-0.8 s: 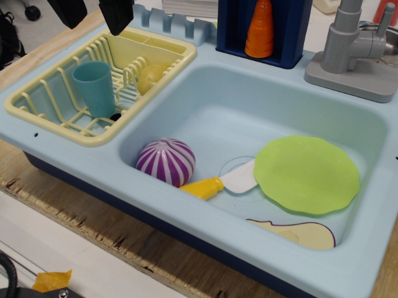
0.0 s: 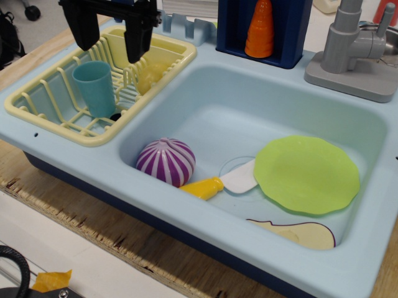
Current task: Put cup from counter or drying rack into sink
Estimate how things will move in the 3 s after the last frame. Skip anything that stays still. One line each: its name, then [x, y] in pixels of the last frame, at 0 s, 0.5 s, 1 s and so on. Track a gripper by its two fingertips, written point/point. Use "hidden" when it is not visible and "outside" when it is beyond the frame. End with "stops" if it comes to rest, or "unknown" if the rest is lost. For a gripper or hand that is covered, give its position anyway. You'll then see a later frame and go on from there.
teal plastic cup: [96, 88] [94, 87] [91, 86] [100, 75] [109, 63] [175, 34] [228, 129]
black robot gripper: [86, 50]/[132, 62] [89, 64]/[130, 76] [91, 79]/[127, 91] [104, 76]/[127, 84] [117, 74]/[126, 78] [183, 48]/[193, 52] [216, 64]/[237, 67]

